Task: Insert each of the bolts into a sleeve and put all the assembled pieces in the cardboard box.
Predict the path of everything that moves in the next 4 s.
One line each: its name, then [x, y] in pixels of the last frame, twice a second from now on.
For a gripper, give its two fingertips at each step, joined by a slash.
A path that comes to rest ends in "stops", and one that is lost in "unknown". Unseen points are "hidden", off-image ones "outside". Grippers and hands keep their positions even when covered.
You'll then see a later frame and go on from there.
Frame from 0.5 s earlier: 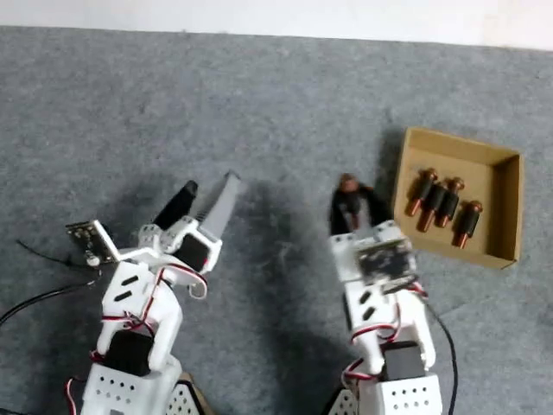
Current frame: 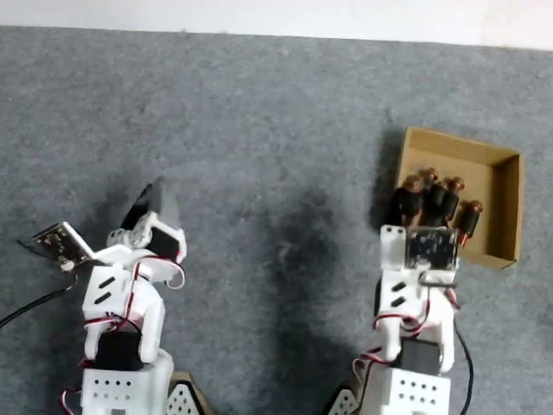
copper bolt in black sleeve: [411, 203] hidden hidden [459, 217] stops
left gripper: [151, 184]/[162, 179] [150, 187]/[159, 185] [149, 189]/[156, 192] [149, 189]/[156, 192] [149, 194]/[156, 195] [149, 252]/[156, 252] [144, 275]/[151, 275] [141, 290]/[148, 290] [141, 290]/[148, 290]
right gripper: [400, 190]/[420, 191] [426, 201]/[445, 204] [452, 211]/[470, 217] [450, 207]/[476, 215] [372, 206]/[409, 208] [367, 214]/[394, 230] [359, 253]/[376, 261] [354, 277]/[365, 279] [354, 277]/[365, 279]

